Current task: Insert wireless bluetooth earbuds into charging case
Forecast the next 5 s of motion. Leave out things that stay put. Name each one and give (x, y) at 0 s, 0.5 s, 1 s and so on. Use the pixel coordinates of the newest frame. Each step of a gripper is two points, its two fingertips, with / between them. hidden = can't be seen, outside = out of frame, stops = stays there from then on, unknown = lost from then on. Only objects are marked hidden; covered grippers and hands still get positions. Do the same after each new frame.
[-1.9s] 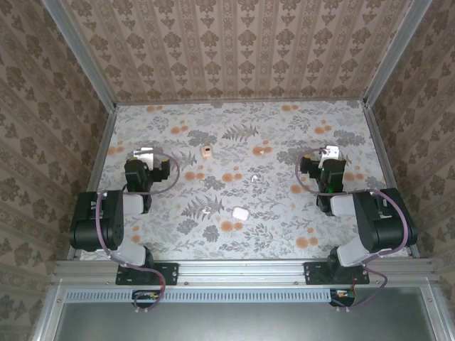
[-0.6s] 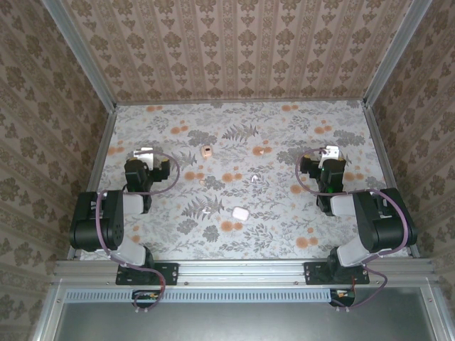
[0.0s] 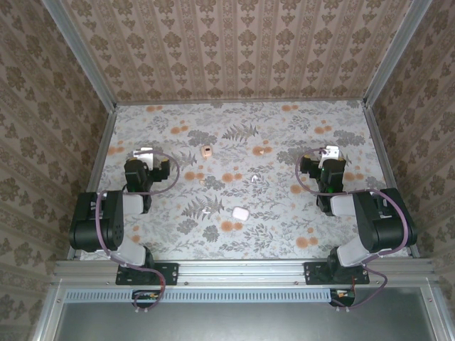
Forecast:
white charging case: (240, 213) (240, 213) (240, 213) hidden hidden hidden hidden (236, 194) (237, 193) (237, 192) (225, 180)
robot's left gripper: (140, 159)/(164, 159) (135, 146)/(160, 144) (163, 172)/(185, 168) (187, 185)/(204, 183) (188, 185)/(205, 182) (187, 187)/(203, 182) (192, 179)/(205, 179) (214, 187)/(223, 190) (231, 188)/(237, 191) (238, 190)/(239, 190) (223, 180)/(225, 181)
robot's right gripper: (309, 153)/(335, 155) (291, 140)/(317, 137) (234, 202)/(249, 185) (237, 215)/(251, 198) (236, 221)/(248, 204) (239, 215)/(246, 205) (236, 207)/(242, 198) (235, 197)/(241, 189) (236, 197)/(242, 188) (238, 195)/(244, 186) (250, 168)/(266, 156)

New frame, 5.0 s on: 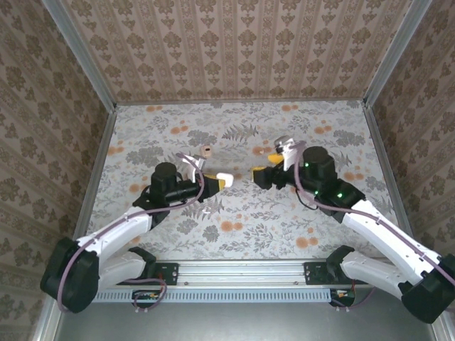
white charging case: (225, 180) (224, 167) (224, 159) (224, 160) (225, 161) (227, 162) (230, 163) (231, 163) (227, 165) (218, 168) (209, 172)
robot's left gripper: (223, 179)/(225, 180) (220, 164)/(221, 166) (222, 157)/(224, 159) (223, 158)/(224, 160) (224, 159)/(225, 161) (222, 156)/(224, 162) (224, 159)/(226, 165) (230, 164)/(231, 169) (231, 166)/(231, 168) (228, 177)/(228, 180) (212, 177)/(213, 179)
robot's right gripper: (251, 167)/(266, 155) (243, 159)/(250, 152) (233, 156)/(237, 151) (229, 149)/(230, 147) (227, 153)/(228, 151) (228, 157)/(228, 155) (232, 156)/(233, 153) (232, 155)/(233, 153) (233, 157)/(234, 154) (236, 153)/(240, 148) (242, 151)/(253, 148)

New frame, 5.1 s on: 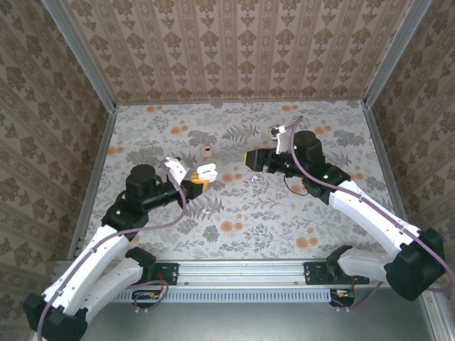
white charging case: (207, 173) (180, 180) (153, 188) (153, 188) (155, 188) (157, 187) (159, 187) stops
white earbud: (206, 211) (206, 211) (206, 211) (210, 211) (219, 210) (220, 210) (220, 210) (220, 210) (220, 212) hidden (217, 212)
robot's left gripper: (205, 177)/(207, 180) (166, 187)/(169, 188) (153, 193)/(156, 194) (152, 194)/(155, 195) (153, 194)/(157, 195) (157, 194)/(160, 195) (158, 194)/(161, 194) stops
robot's right gripper: (243, 153)/(255, 151) (209, 196)/(222, 192) (194, 207)/(199, 204) (190, 209)/(195, 205) (205, 207)/(211, 204) (215, 204)/(223, 200) (218, 201)/(223, 198) (225, 208)/(227, 207) (223, 211)/(224, 210) (219, 221)/(220, 221) (209, 205)/(220, 200)

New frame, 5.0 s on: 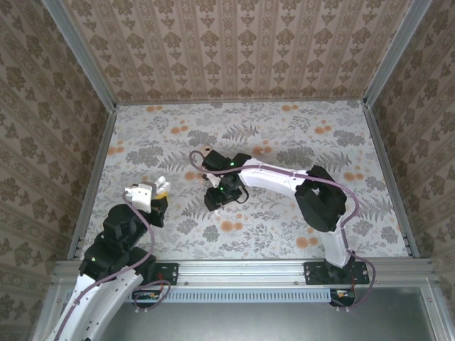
white charging case: (162, 186) (162, 186) (162, 187) (171, 189) (184, 187) (198, 181) (215, 172) (223, 163) (223, 158) stops
white earbud: (217, 212) hidden hidden hidden hidden hidden hidden (230, 160) hidden hidden hidden
robot's left gripper: (161, 192)/(164, 193) (161, 192)/(164, 193) (161, 193)/(164, 194) (166, 193)/(169, 194) (187, 193)/(189, 195) (195, 186)/(197, 188) (214, 175)/(216, 177) (222, 167)/(224, 170) (223, 163)/(225, 165) stops
robot's right gripper: (209, 205)/(220, 200) (209, 210)/(220, 204) (209, 212)/(218, 207) (213, 211)/(217, 208) (223, 201)/(228, 199) (230, 172)/(236, 170) (240, 158)/(245, 157) (233, 149)/(238, 148) (222, 154)/(226, 153) (218, 158)/(222, 156) (215, 159)/(219, 157)

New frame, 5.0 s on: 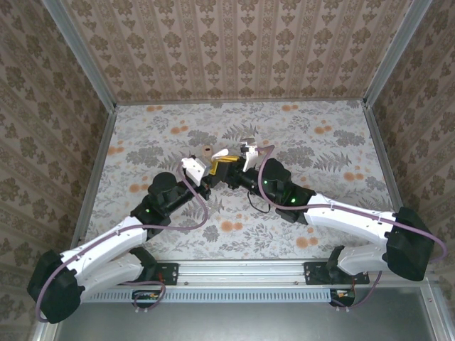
white charging case: (221, 157) (221, 157) (221, 157) (221, 157) (221, 158) (220, 157) (219, 158) (214, 167) (214, 171) (211, 175) (208, 176)
white earbud: hidden hidden hidden hidden hidden hidden (217, 163) (212, 170) (211, 174) (209, 178) (206, 179)
robot's left gripper: (220, 163)/(223, 165) (220, 163)/(223, 165) (220, 163)/(222, 165) (220, 164)/(222, 166) (220, 164)/(222, 166) (220, 163)/(222, 166) (219, 163)/(221, 165) (214, 170)/(215, 172) (213, 176)/(215, 177) (212, 179)/(214, 181) (207, 181)/(209, 183)
robot's right gripper: (215, 159)/(219, 157) (217, 157)/(221, 155) (216, 157)/(221, 155) (216, 158)/(222, 156) (217, 159)/(223, 157) (217, 160)/(226, 156) (232, 146)/(243, 144) (249, 158)/(261, 157) (250, 166)/(262, 167) (247, 177)/(259, 179) (240, 173)/(252, 173)

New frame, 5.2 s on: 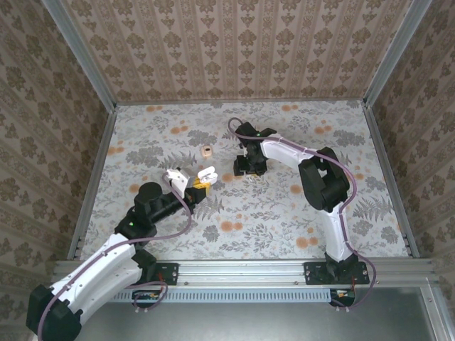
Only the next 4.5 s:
white charging case: (208, 176) (208, 176) (208, 177) (208, 177) (208, 177) (208, 177) (213, 175) (223, 170) (228, 166) (231, 166)
white earbud: (205, 179) (205, 179) (205, 180) (205, 180) (205, 180) (206, 179) (210, 177) (221, 172) (224, 168) (228, 168)
robot's left gripper: (206, 181)/(208, 182) (206, 181)/(208, 182) (207, 181)/(209, 183) (207, 181)/(209, 183) (207, 181)/(209, 183) (207, 181)/(209, 183) (212, 181)/(214, 182) (223, 173)/(224, 175) (227, 170)/(228, 172) (229, 168)/(230, 170)
robot's right gripper: (238, 172)/(250, 171) (240, 173)/(251, 170) (239, 176)/(249, 172) (242, 175)/(250, 171) (248, 172)/(252, 170) (250, 169)/(253, 169) (249, 155)/(251, 154) (249, 149)/(250, 149) (255, 150)/(257, 150) (256, 154)/(258, 153)

